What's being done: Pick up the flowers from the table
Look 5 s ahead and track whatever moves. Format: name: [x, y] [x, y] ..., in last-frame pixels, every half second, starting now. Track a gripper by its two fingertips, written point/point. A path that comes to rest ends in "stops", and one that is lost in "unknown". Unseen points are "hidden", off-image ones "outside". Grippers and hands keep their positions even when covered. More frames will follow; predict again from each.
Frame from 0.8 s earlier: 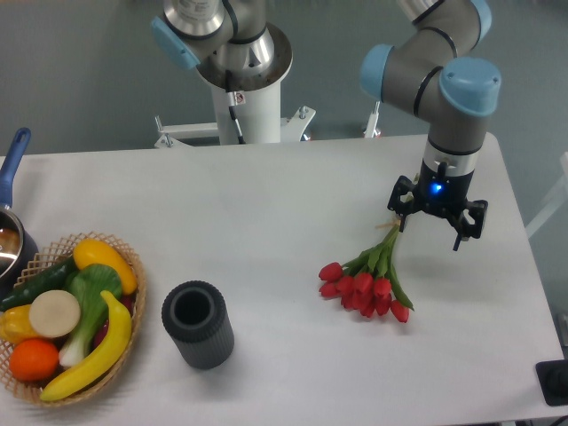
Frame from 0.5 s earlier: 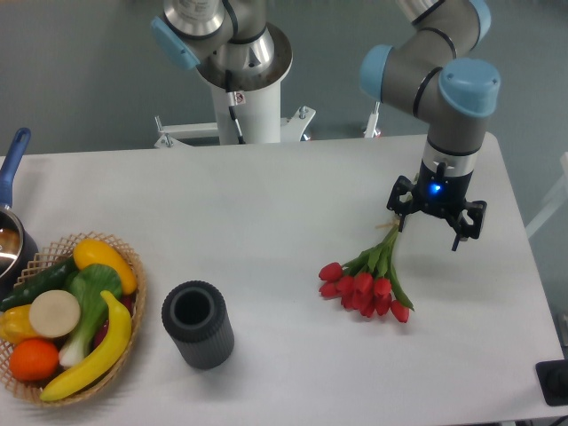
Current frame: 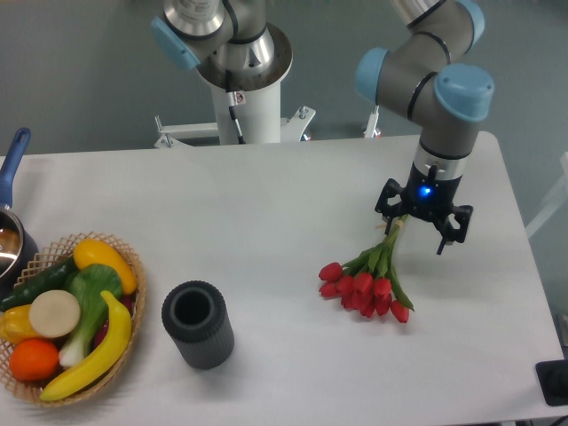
bouquet of red tulips: [370, 275] [370, 275] [370, 275] [370, 275] [370, 275] [370, 275] [370, 276] [372, 276] [381, 271] [389, 262] [357, 237]
gripper: [440, 249]/[392, 231] [417, 249]/[371, 230] [404, 243]/[364, 220] [399, 245]/[360, 223] [405, 254]/[366, 232] [402, 261]/[363, 239] [396, 263]/[365, 246] [389, 259]/[374, 251] [397, 257]/[383, 249] [411, 239]/[393, 233] [378, 228]/[355, 221]

